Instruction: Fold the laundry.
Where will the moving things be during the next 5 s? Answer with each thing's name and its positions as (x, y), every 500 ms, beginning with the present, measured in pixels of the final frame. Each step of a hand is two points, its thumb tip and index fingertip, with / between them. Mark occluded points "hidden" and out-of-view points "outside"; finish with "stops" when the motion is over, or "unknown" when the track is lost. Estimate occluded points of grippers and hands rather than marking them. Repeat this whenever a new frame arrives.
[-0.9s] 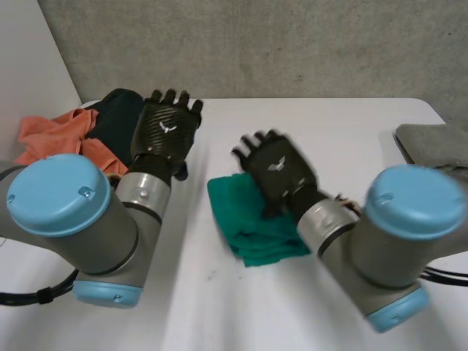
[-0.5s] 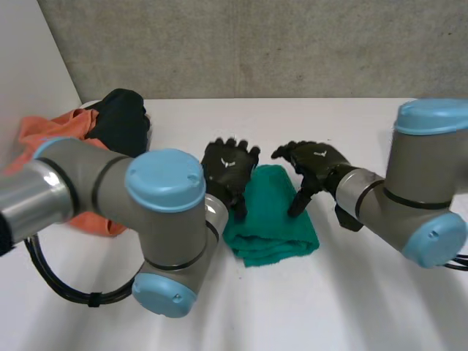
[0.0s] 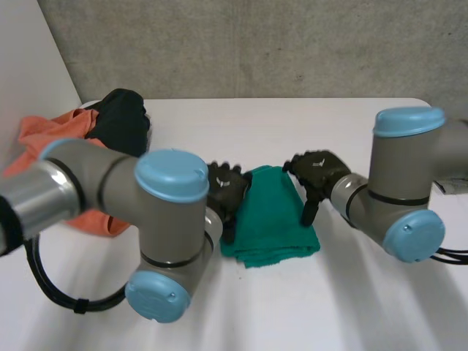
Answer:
green towel: (263, 216) (263, 216) (258, 212) (257, 203) (282, 198) (327, 142) (372, 85) (413, 78) (450, 146) stops
left black robot hand: (228, 241)/(249, 175) (239, 208)/(287, 130) (239, 208)/(287, 131) (238, 208)/(285, 130) (233, 205)/(281, 127) (232, 204)/(279, 126) (231, 203)/(277, 126) (231, 203)/(277, 125) (231, 203)/(278, 127) (210, 171)/(246, 90) (189, 139)/(214, 53)
right black robot hand: (305, 223)/(284, 168) (303, 260)/(273, 199) (288, 246)/(263, 194) (285, 229)/(268, 176) (321, 220)/(291, 176) (368, 160)/(343, 127) (415, 99)/(395, 78) (443, 63)/(426, 48) outside outside outside

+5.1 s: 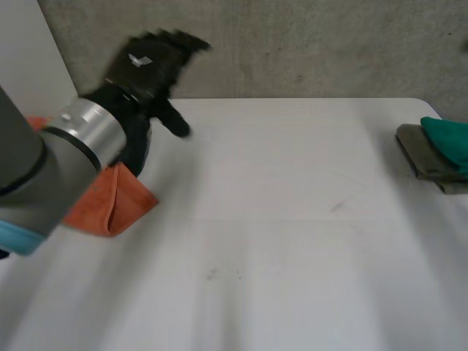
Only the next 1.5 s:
orange towel: (78, 174) (152, 184) (226, 194) (300, 205)
left black robot hand: (184, 133)/(208, 46) (207, 145)/(231, 59) (230, 157)/(255, 72) (252, 169)/(279, 86)

